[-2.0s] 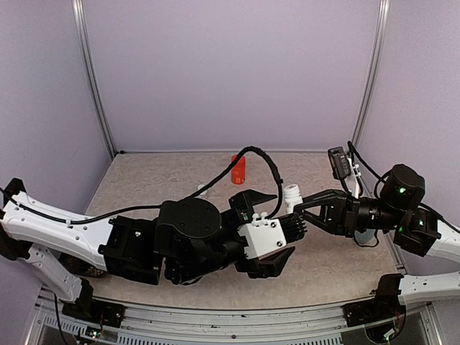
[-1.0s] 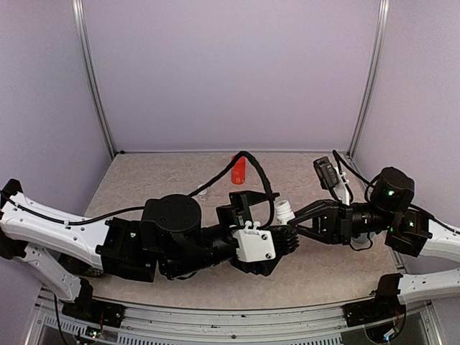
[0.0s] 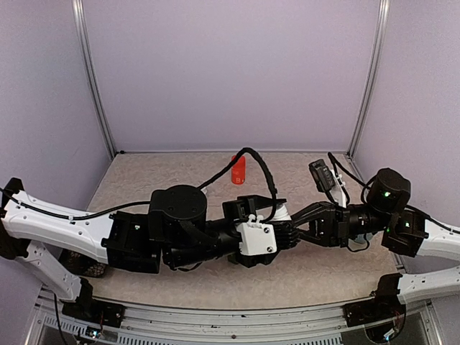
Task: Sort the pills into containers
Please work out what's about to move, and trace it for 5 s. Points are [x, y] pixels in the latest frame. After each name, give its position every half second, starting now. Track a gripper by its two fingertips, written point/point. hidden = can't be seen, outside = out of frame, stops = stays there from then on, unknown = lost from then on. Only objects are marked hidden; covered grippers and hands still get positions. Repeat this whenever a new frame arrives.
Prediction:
white pill bottle: [283, 218] [280, 221] [278, 226] [276, 239] [269, 251] [265, 243] [269, 254] [270, 258] stops
robot's left gripper: [284, 202]/[290, 237] [284, 208]/[289, 235] [283, 215]/[286, 243] [284, 226]/[286, 255] [275, 245]/[276, 273] [269, 228]/[275, 255] [273, 236]/[279, 263] [273, 240]/[279, 268] [274, 239]/[280, 268] [276, 239]/[283, 268] [277, 241]/[284, 271]
robot's right gripper: [285, 229]/[282, 226] [282, 230]/[280, 227] [280, 235]/[277, 233] [282, 245]/[279, 242] [282, 240]/[274, 233] [278, 254]/[266, 243] [273, 257]/[260, 247] [277, 259]/[264, 253] [276, 270]/[262, 265] [282, 268]/[266, 264] [280, 265]/[267, 263]

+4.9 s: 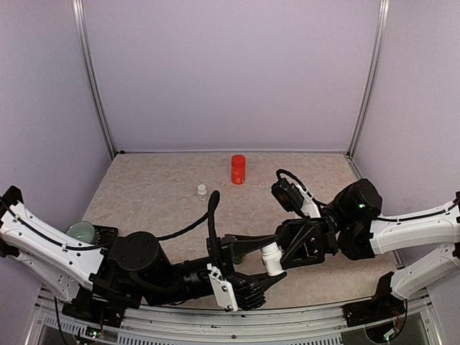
white pill bottle: [272, 259] [267, 251] [262, 245] [257, 242] [253, 241] [254, 241] [256, 241] [257, 243] [265, 237] [272, 225] [277, 213]
robot's left gripper: [277, 240]/[284, 271] [276, 241]/[283, 271] [259, 222]/[274, 268] [258, 226]/[268, 264] [262, 221]/[270, 255] [264, 226]/[270, 256] [265, 226]/[271, 253] [266, 229]/[272, 256] [251, 201]/[273, 247] [248, 177]/[277, 189] [245, 194]/[268, 197]
robot's right gripper: [282, 265]/[266, 263] [278, 267]/[267, 265] [262, 248]/[256, 244] [254, 248]/[253, 245] [255, 248]/[254, 245] [256, 247]/[256, 244] [257, 246]/[256, 243] [258, 248]/[257, 245] [264, 242]/[264, 237] [271, 226]/[274, 221] [274, 220]/[278, 214]

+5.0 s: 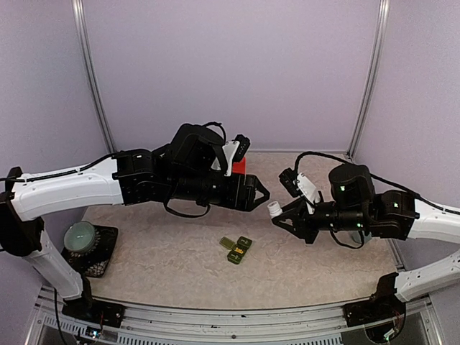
white pill bottle: [277, 213] [276, 212] [275, 211] [275, 211] [280, 213] [285, 236] [283, 228] [280, 212] [281, 210] [283, 213] [287, 213]
robot's left gripper: [246, 194]/[268, 197] [261, 205]/[277, 207] [268, 201]/[281, 202] [270, 203]/[277, 204] [277, 204]/[283, 206] [285, 223]/[285, 231] [264, 224]/[261, 257] [268, 193]/[289, 204] [272, 198]/[285, 201] [279, 202]/[285, 204] [287, 194]/[290, 197]
robot's right gripper: [274, 220]/[278, 214] [274, 218]/[278, 212] [272, 219]/[276, 213] [272, 219]/[276, 213] [277, 220]/[281, 214] [287, 242]/[283, 237] [289, 238]/[285, 233] [278, 218]/[280, 213] [278, 219]/[281, 213] [280, 220]/[283, 215] [288, 219]/[287, 214]

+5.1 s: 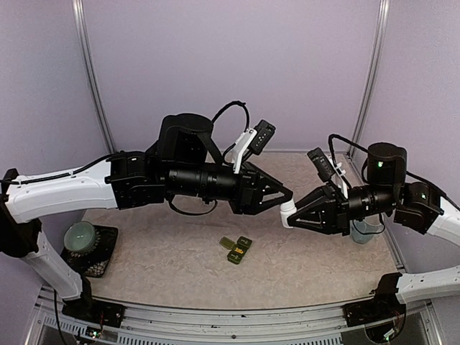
white pill bottle: [288, 213] [288, 207] [286, 206] [292, 214] [304, 227] [302, 220] [288, 204] stops
robot's left gripper: [282, 188]/[291, 196] [272, 195]/[288, 200] [284, 198]/[294, 201] [287, 200]/[293, 203] [309, 225]/[308, 244] [274, 189]/[286, 218] [284, 185]/[310, 202] [286, 188]/[312, 203] [285, 186]/[311, 200] [286, 186]/[311, 200] [294, 188]/[318, 201]
robot's right gripper: [289, 218]/[288, 213] [286, 211]/[287, 206] [285, 211]/[286, 207] [287, 215]/[288, 210] [315, 242]/[306, 237] [293, 221]/[290, 215] [285, 211]/[286, 207] [289, 206]/[290, 201] [289, 205]/[290, 200] [287, 207]/[288, 202] [284, 212]/[284, 207]

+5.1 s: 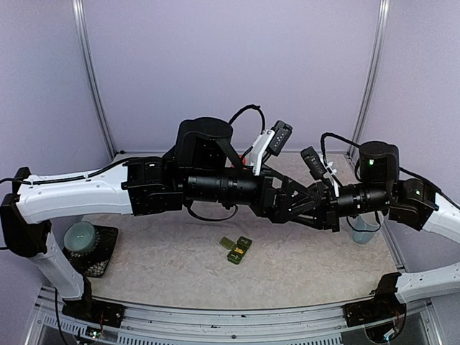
white pill bottle: [290, 206] [289, 204] [287, 202] [285, 205] [282, 210] hidden [280, 208] [282, 206] [284, 207] [284, 205] [250, 201]
robot's left gripper: [296, 188]/[320, 201] [281, 190]/[305, 204] [279, 189]/[303, 203] [280, 192]/[304, 206] [291, 196]/[315, 213] [296, 194]/[320, 214] [265, 178]/[292, 193] [266, 192]/[287, 203] [276, 199]/[288, 205] [280, 200]/[286, 203] [255, 190]/[262, 192]
robot's right gripper: [283, 212]/[283, 207] [286, 208]/[287, 204] [286, 208]/[287, 203] [286, 208]/[287, 203] [279, 215]/[280, 210] [277, 217]/[277, 213] [279, 213]/[280, 208] [282, 211]/[283, 207] [282, 213]/[283, 208] [283, 213]/[284, 208] [282, 219]/[292, 196]

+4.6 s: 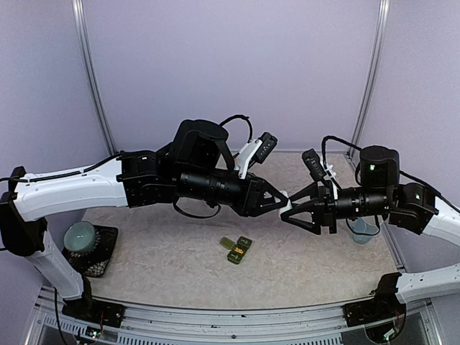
white pill bottle: [285, 205] [237, 200] hidden hidden hidden hidden hidden hidden [187, 199] stops
robot's left gripper: [279, 198]/[285, 201] [237, 191]/[244, 193] [188, 200]/[195, 201] [183, 200]/[190, 200] [181, 198]/[188, 198] [176, 199]/[191, 198] [189, 196]/[209, 195] [209, 225]/[227, 226] [215, 231]/[232, 232] [215, 236]/[231, 236] [212, 236]/[228, 235]
robot's right gripper: [282, 216]/[285, 203] [282, 222]/[294, 199] [288, 221]/[300, 198] [291, 225]/[302, 202] [289, 227]/[301, 204] [288, 228]/[299, 206] [267, 233]/[280, 221] [251, 240]/[261, 234] [246, 237]/[253, 233] [246, 239]/[251, 236] [246, 245]/[250, 242]

